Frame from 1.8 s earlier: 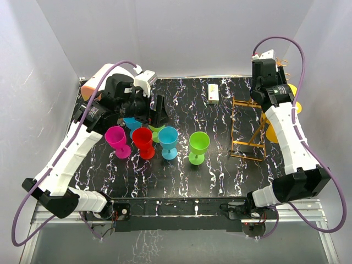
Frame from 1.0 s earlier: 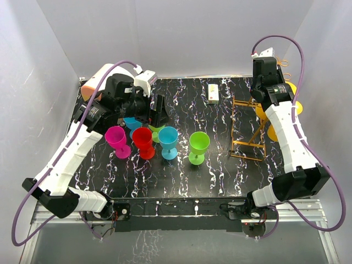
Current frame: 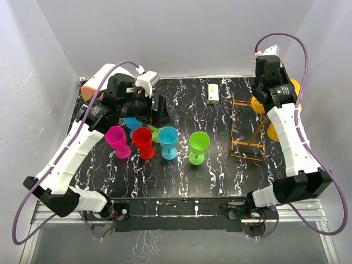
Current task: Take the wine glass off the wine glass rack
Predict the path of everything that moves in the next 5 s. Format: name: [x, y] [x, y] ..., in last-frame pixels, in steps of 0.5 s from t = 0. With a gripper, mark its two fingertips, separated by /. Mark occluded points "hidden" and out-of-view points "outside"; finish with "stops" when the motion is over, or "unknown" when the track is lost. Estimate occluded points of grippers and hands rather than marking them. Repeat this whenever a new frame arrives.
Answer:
orange wine glass: [271, 98] [274, 98] [278, 99] [292, 94] [309, 88] [315, 59] [265, 55] [214, 76] [194, 89] [190, 90] [185, 104]
robot's left gripper: [156, 113]/[172, 120] [156, 113]/[172, 120] [157, 114]/[173, 121] [158, 114]/[173, 122] [159, 116]/[174, 122] [161, 118]/[177, 121] [174, 103]/[185, 102] [164, 99]/[174, 94] [168, 94]/[174, 91] [178, 89]/[178, 89] [169, 104]/[169, 104]
robot's right gripper: [292, 86]/[292, 86] [295, 86]/[295, 86] [299, 87]/[299, 87] [307, 83]/[307, 83] [326, 75]/[326, 75] [339, 61]/[339, 61] [332, 51]/[332, 51] [226, 81]/[226, 81] [223, 78]/[223, 78] [213, 83]/[221, 81] [243, 70]/[267, 70]

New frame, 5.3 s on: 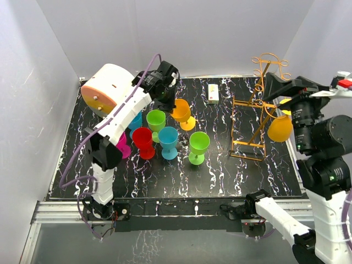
orange wine glass: [183, 113] [182, 119] [182, 123] stops
orange wine glass: [282, 123] [282, 123] [282, 123] [282, 123] [282, 123] [282, 123] [283, 122] [283, 120] [283, 117] [283, 114] [282, 114]
robot's left gripper: [172, 112]/[172, 112] [173, 122]/[173, 122] [170, 121]/[177, 123] [171, 102]/[185, 105] [165, 110]/[180, 116] [162, 115]/[176, 122] [158, 114]/[175, 122] stops
robot's right gripper: [269, 72]/[296, 75] [285, 78]/[317, 83] [291, 89]/[324, 95] [273, 102]/[300, 104] [288, 110]/[299, 109] [284, 109]/[292, 107] [281, 109]/[289, 107] [279, 108]/[287, 105] [283, 107]/[287, 106] [284, 107]/[284, 107] [286, 106]/[286, 106]

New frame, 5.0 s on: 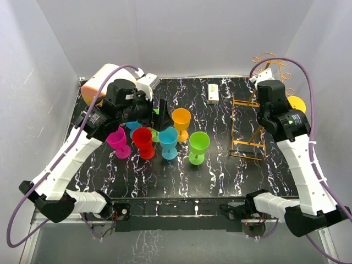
orange wine glass: [282, 114] [282, 112] [283, 110] [285, 110] [285, 112] [285, 113] [284, 113] [285, 115] [289, 117] [293, 121] [293, 123]
robot's right gripper: [287, 106]/[287, 106] [289, 103]/[289, 103] [294, 101]/[294, 101] [294, 101]/[294, 101] [296, 105]/[296, 105] [295, 104]/[295, 104] [293, 105]/[293, 105] [295, 107]/[295, 107] [298, 108]/[298, 108] [305, 112]/[305, 112] [309, 117]/[309, 117]

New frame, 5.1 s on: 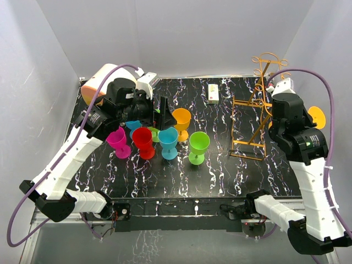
orange wine glass: [293, 124] [290, 127] [282, 131] [272, 133] [269, 133] [267, 134] [265, 133] [248, 131] [225, 130] [202, 129] [200, 126]
green wine glass: [199, 147] [199, 147] [199, 147] [199, 147] [199, 147] [199, 147] [199, 147] [197, 152] [194, 158] [191, 165] [185, 180]
robot's left gripper: [161, 115]/[177, 121] [164, 115]/[179, 121] [187, 124]/[197, 126] [227, 147]/[236, 148] [239, 142]/[249, 141] [250, 139]/[254, 138] [255, 136]/[255, 136] [239, 139]/[239, 139] [212, 125]/[212, 125] [205, 132]/[205, 132] [206, 129]/[206, 129]
robot's right gripper: [310, 117]/[310, 117] [310, 120]/[310, 120] [305, 127]/[305, 127] [298, 129]/[298, 129] [294, 129]/[294, 129] [294, 128]/[294, 128] [297, 130]/[297, 130] [261, 130]/[289, 126] [270, 117]/[297, 116] [280, 118]/[309, 118] [281, 120]/[310, 120]

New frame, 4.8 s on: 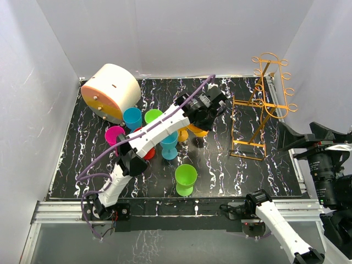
green wine glass: [185, 179] [185, 180] [185, 180] [185, 180] [185, 180] [185, 180] [185, 180] [184, 173] [189, 153] [190, 146] [190, 146]
robot's left gripper: [205, 129]/[205, 129] [205, 131]/[205, 131] [204, 124]/[217, 129] [182, 106]/[201, 113] [130, 105]/[154, 109] [128, 107]/[153, 110] [130, 107]/[154, 110] [130, 107]/[154, 111] [127, 109]/[151, 112] [127, 107]/[152, 110] [128, 74]/[152, 76]
robot's right gripper: [281, 119]/[310, 120] [279, 120]/[308, 120] [264, 123]/[290, 120] [230, 133]/[249, 123] [210, 145]/[222, 134] [199, 154]/[210, 145] [187, 171]/[194, 164] [191, 166]/[191, 166] [200, 141]/[200, 141] [196, 136]/[204, 134] [199, 83]/[222, 81]

